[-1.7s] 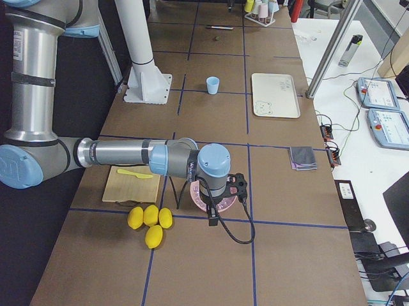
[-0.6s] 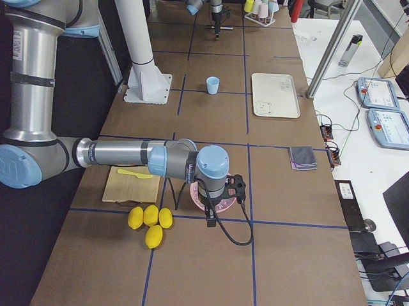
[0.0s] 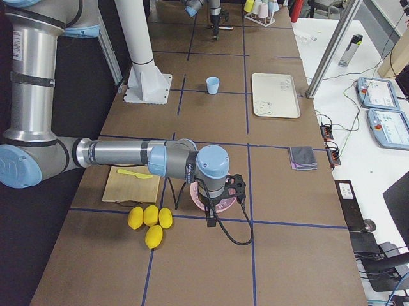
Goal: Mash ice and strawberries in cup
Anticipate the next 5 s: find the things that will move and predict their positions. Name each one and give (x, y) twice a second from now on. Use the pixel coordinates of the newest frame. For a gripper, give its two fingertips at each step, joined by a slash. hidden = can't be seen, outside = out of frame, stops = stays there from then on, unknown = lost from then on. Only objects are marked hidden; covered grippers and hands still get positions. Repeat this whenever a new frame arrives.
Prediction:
small red strawberry: (216, 38) (216, 38) (216, 38) (218, 39) (220, 43) (218, 54) (215, 66) (213, 74) (213, 77) (213, 80) hidden
robot's left gripper: (217, 35)/(216, 40) (217, 36)/(215, 41) (216, 38)/(216, 40) (218, 37)/(218, 39) (223, 41)/(223, 43) (216, 53)/(216, 56) (216, 65)/(216, 67) (213, 72)/(214, 75) (212, 74)/(212, 77) (213, 76)/(213, 80) (215, 74)/(217, 82)

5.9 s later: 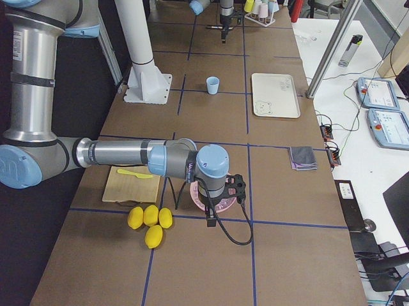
robot's left gripper: (227, 35)/(224, 43) (231, 19)/(228, 26) (231, 23)/(228, 29) (228, 23)/(225, 29) (227, 25)/(225, 30) (227, 26)/(226, 31) (226, 26)/(226, 31) (226, 26)/(225, 31) (226, 26)/(225, 31) (226, 29)/(226, 31) (231, 27)/(231, 28)

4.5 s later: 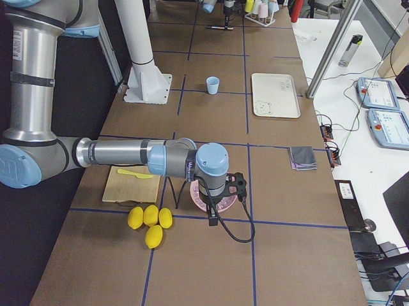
metal muddler with black tip: (220, 27) (225, 25) (233, 21) (239, 22) (241, 29) (243, 36) (233, 45) (222, 54) (216, 61) (216, 65) (216, 69)
robot's left gripper: (226, 29)/(226, 31) (231, 27)/(230, 29) (239, 21)/(238, 22) (249, 18)/(248, 20) (254, 26)/(251, 27) (250, 32)/(246, 33) (233, 44)/(228, 44) (222, 50)/(217, 50) (222, 54)/(217, 53) (223, 59)/(218, 59) (221, 64)/(217, 64)

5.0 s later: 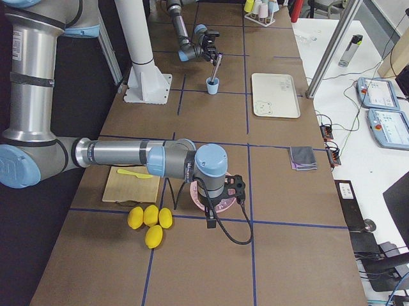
metal muddler with black tip: (216, 69) (219, 63) (221, 57) (224, 51) (221, 41) (219, 30) (220, 18) (220, 22) (220, 25) stops
robot's left gripper: (221, 64)/(216, 64) (221, 62)/(217, 62) (227, 53)/(223, 53) (231, 45)/(227, 45) (226, 41)/(223, 43) (226, 31)/(224, 33) (227, 17)/(226, 20) (227, 21)/(226, 24) (225, 27)/(225, 30) (225, 29)/(225, 32) (228, 22)/(227, 28)

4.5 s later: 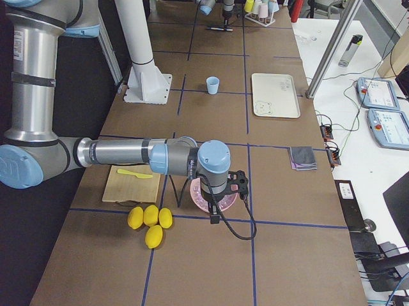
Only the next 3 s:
robot's left gripper: (225, 29)/(225, 32) (228, 23)/(227, 29) (233, 6)/(232, 12) outside outside stops

